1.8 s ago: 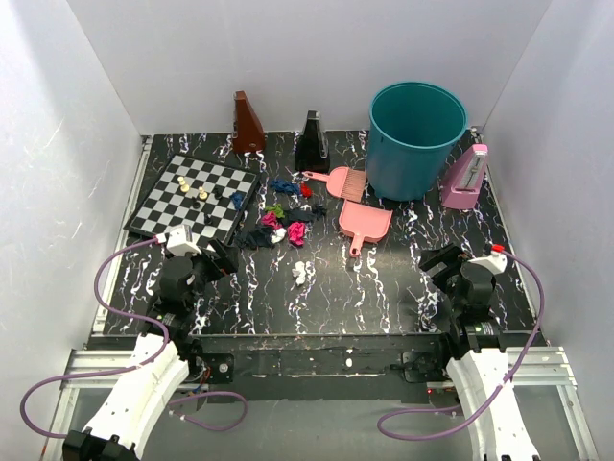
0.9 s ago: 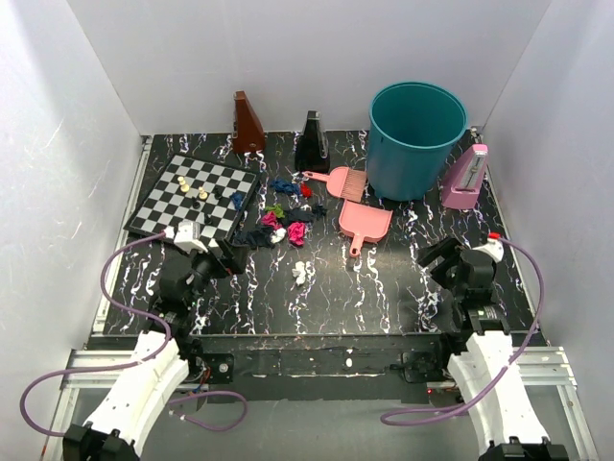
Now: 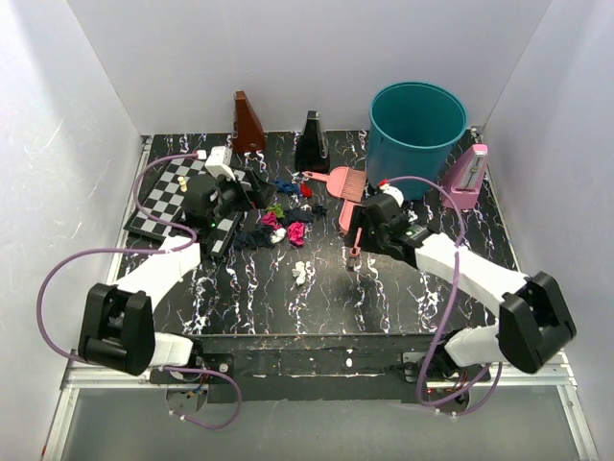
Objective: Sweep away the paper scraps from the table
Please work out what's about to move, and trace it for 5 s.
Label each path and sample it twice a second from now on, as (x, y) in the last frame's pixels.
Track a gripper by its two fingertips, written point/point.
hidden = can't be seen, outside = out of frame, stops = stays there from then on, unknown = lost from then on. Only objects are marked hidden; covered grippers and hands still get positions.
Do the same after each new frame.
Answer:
pink dustpan: (364, 225) (365, 225) (369, 228) (390, 238) (400, 243) stops
pink hand brush: (341, 182) (341, 182) (341, 182) (341, 182) (341, 182) (341, 182) (341, 182) (340, 183) (340, 189) (339, 211) (342, 234)
red paper scrap: (306, 190) (306, 190) (306, 190) (306, 190) (306, 190) (306, 190) (306, 190) (306, 190) (305, 191) (306, 202) (306, 210)
small black paper scrap: (319, 210) (319, 210) (319, 210) (319, 210) (319, 210) (319, 210) (319, 210) (319, 210) (319, 210) (322, 228) (333, 256)
robot's left gripper: (250, 186)/(276, 186) (252, 191)/(278, 192) (253, 205)/(278, 207) (239, 211)/(267, 215) (230, 219)/(259, 222) (229, 217)/(258, 220) (229, 217)/(258, 220) (229, 217)/(258, 220) (229, 217)/(258, 220) (229, 217)/(258, 220) (237, 220)/(265, 225)
robot's right gripper: (347, 239)/(373, 244) (345, 244)/(364, 248) (367, 253)/(373, 254) (391, 259)/(409, 265) (369, 212)/(379, 214) (335, 176)/(340, 176) (337, 177)/(337, 177) (332, 183)/(332, 183) (336, 193)/(336, 193) (341, 220)/(341, 220) (364, 253)/(364, 253)

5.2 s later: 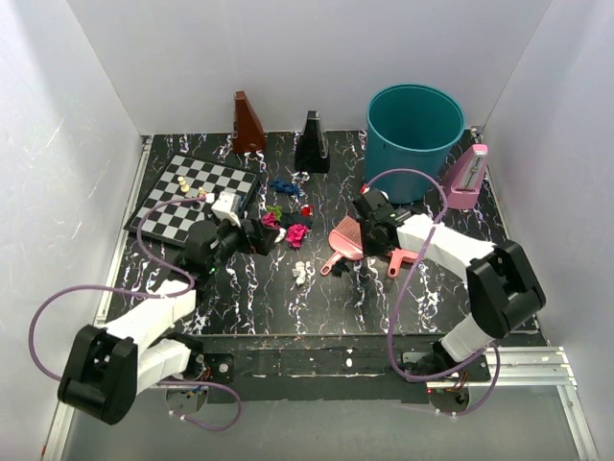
pink hand brush: (345, 241) (348, 241) (351, 241) (351, 242) (351, 242) (346, 235) (336, 222) (339, 215) (342, 210) (346, 209) (363, 204)
robot's left gripper: (253, 222)/(279, 230) (301, 225)/(327, 243) (305, 241)/(329, 260) (316, 250)/(337, 271) (326, 262)/(331, 267) (315, 254)/(318, 257) (304, 250)/(308, 252) (308, 243)/(312, 246) (315, 242)/(319, 245) (312, 237)/(330, 253) (309, 213)/(327, 217)
robot's right gripper: (371, 253)/(371, 253) (376, 248)/(377, 248) (381, 251)/(382, 251) (380, 248)/(381, 248) (381, 247)/(382, 247) (369, 239)/(389, 239) (369, 211)/(395, 214) (353, 231)/(368, 236) (345, 230)/(348, 231) (346, 227)/(347, 227) (362, 226)/(364, 226)

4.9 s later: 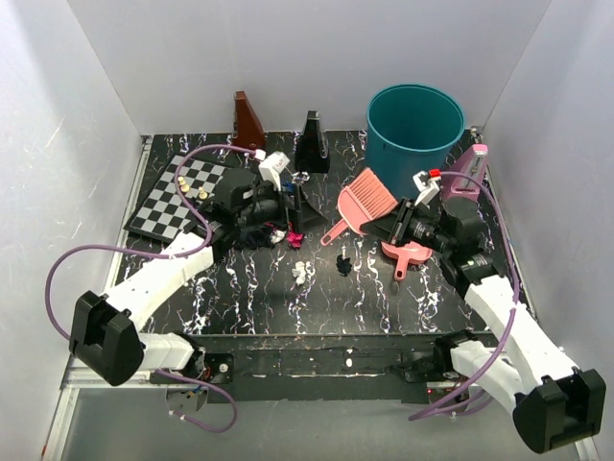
pink hand brush: (363, 205) (363, 198) (356, 191) (355, 190) (355, 191) (357, 192) (347, 197) (315, 203) (284, 210) (278, 215) (280, 216)
robot's left gripper: (307, 215)/(328, 221) (323, 213)/(326, 206) (326, 211)/(326, 207) (326, 210)/(326, 206) (326, 208)/(326, 206) (327, 208)/(327, 208) (323, 214)/(323, 214) (276, 209)/(277, 209) (263, 226)/(264, 226) (260, 233)/(261, 232) (262, 232)/(264, 232)
robot's right gripper: (361, 224)/(363, 224) (359, 218)/(360, 218) (352, 206)/(351, 206) (352, 205)/(352, 206) (352, 207)/(352, 208) (353, 207)/(353, 207) (360, 214)/(363, 215) (386, 236)/(403, 236) (395, 256)/(420, 267) (393, 268)/(414, 278) (395, 267)/(397, 268)

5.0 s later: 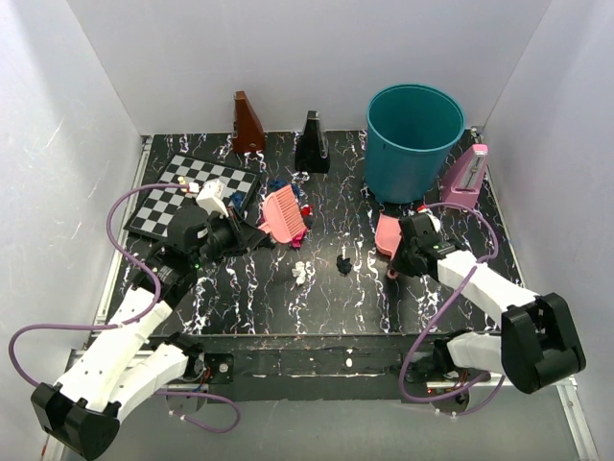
pink dustpan: (401, 242) (356, 250) (356, 251) (356, 251) (357, 251) (358, 251) (358, 251) (358, 250) (359, 248) (363, 236) (365, 233)
pink hand brush: (280, 216) (290, 221) (298, 222) (300, 222) (300, 222) (300, 222) (300, 221) (300, 221) (298, 221) (284, 212) (246, 191)
robot's left gripper: (262, 232)/(264, 232) (272, 233)/(273, 232) (280, 232)/(281, 232) (281, 232)/(283, 232) (282, 233)/(283, 233) (282, 233)/(283, 233) (281, 232)/(282, 232) (281, 232)/(282, 232) (279, 232)/(280, 232) (266, 224)/(268, 224) (236, 190)/(238, 191)
robot's right gripper: (394, 267)/(396, 268) (365, 275)/(372, 275) (361, 268)/(386, 266) (369, 273)/(388, 273) (358, 277)/(379, 274) (352, 267)/(373, 266) (358, 270)/(374, 271) (357, 271)/(369, 272) (358, 273)/(366, 273) (366, 263)/(374, 263) (375, 258)/(384, 257)

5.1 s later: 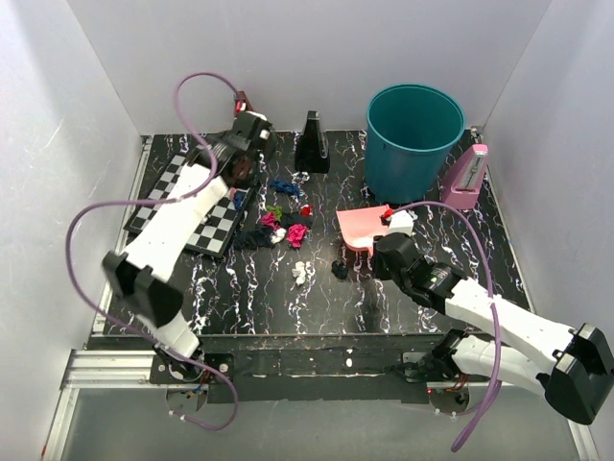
pink dustpan: (366, 232) (360, 235) (359, 237) (357, 239) (356, 240) (357, 239) (360, 242) (365, 264) (368, 278) (360, 298) (341, 283)
pink hand brush: (236, 185) (246, 190) (253, 196) (254, 196) (264, 182) (279, 185) (285, 194) (288, 205) stops
red paper scrap: (306, 210) (306, 210) (306, 210) (306, 210) (306, 210) (306, 210) (308, 212) (316, 223) stops
small black paper scrap: (340, 269) (340, 269) (340, 269) (340, 269) (340, 269) (340, 269) (340, 269) (340, 269) (340, 269) (338, 267) (329, 258)
long dark paper scrap: (296, 220) (296, 220) (296, 220) (296, 220) (296, 220) (296, 220) (298, 222) (305, 231) stops
long blue paper scrap: (285, 187) (285, 187) (285, 187) (285, 187) (285, 187) hidden hidden (308, 215) stops
small blue paper scrap: (237, 200) (237, 200) hidden hidden (263, 207) hidden hidden hidden hidden hidden hidden
green paper scrap: (274, 210) (274, 210) (274, 210) (274, 210) (274, 210) hidden hidden (279, 225) stops
robot's left gripper: (234, 181)/(236, 181) (236, 187)/(238, 188) (254, 203)/(256, 204) (256, 190)/(258, 191) (249, 169)/(250, 170) (278, 169)/(279, 171) (283, 193)/(284, 194) (294, 202)/(295, 204) (291, 189)/(292, 191) (288, 181)/(289, 183) (288, 196)/(289, 197)
robot's right gripper: (373, 259)/(382, 258) (371, 263)/(379, 262) (370, 264)/(378, 263) (368, 265)/(376, 264) (366, 266)/(374, 265) (367, 266)/(375, 265) (371, 266)/(379, 265) (377, 285)/(385, 283) (386, 296)/(395, 294) (379, 313)/(387, 310) (361, 300)/(368, 296)

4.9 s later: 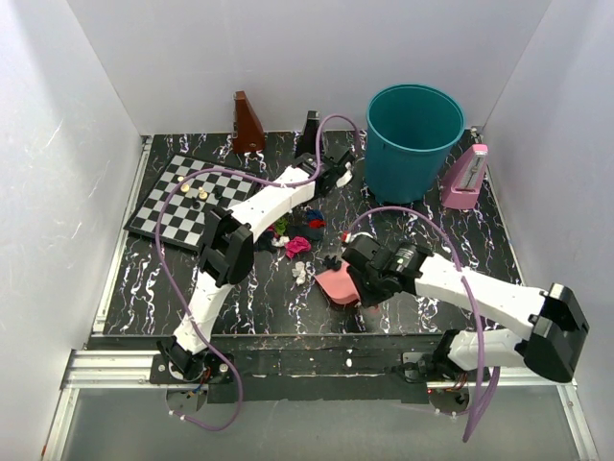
pink dustpan: (344, 285) (331, 276) (321, 270) (319, 269) (323, 264) (323, 260) (333, 257) (338, 252) (340, 237) (351, 188) (381, 129)
pink hand brush: (286, 202) (287, 206) (290, 210) (293, 213) (295, 217) (312, 225) (329, 222) (314, 209) (277, 192) (263, 192) (266, 201)
magenta paper scrap: (297, 247) (297, 247) (297, 247) (299, 249) (305, 249) (311, 252) (337, 261) (343, 259) (344, 244) (354, 196) (380, 136)
red paper scrap: (316, 223) (316, 223) (316, 224) (317, 224) (320, 226) (326, 221) hidden hidden hidden (343, 234) (343, 234)
long dark paper scrap: (305, 231) (305, 231) (305, 232) (308, 234) (312, 234) (321, 238) (331, 236) (333, 228) (335, 212) (352, 167) (383, 117)
long blue paper scrap: (308, 215) hidden hidden hidden hidden hidden hidden hidden hidden (333, 224) (333, 224)
green paper scrap: (279, 225) (280, 226) (281, 229) (283, 231) (287, 235) (295, 240) (303, 238) stops
robot's left gripper: (289, 191)/(290, 192) (292, 201)/(293, 203) (299, 214)/(300, 216) (303, 217)/(304, 219) (308, 221)/(309, 222) (314, 224)/(315, 225) (326, 225)/(327, 227) (308, 208)/(310, 209) (262, 195)/(264, 195) (251, 204)/(253, 205) (253, 215)/(255, 215)
robot's right gripper: (364, 302)/(371, 299) (347, 290)/(354, 286) (340, 288)/(347, 284) (340, 286)/(346, 283) (345, 282)/(351, 278) (347, 279)/(353, 275) (357, 282)/(363, 278) (359, 281)/(365, 277) (363, 271)/(370, 268) (367, 224)/(375, 222) (387, 163)/(395, 164)

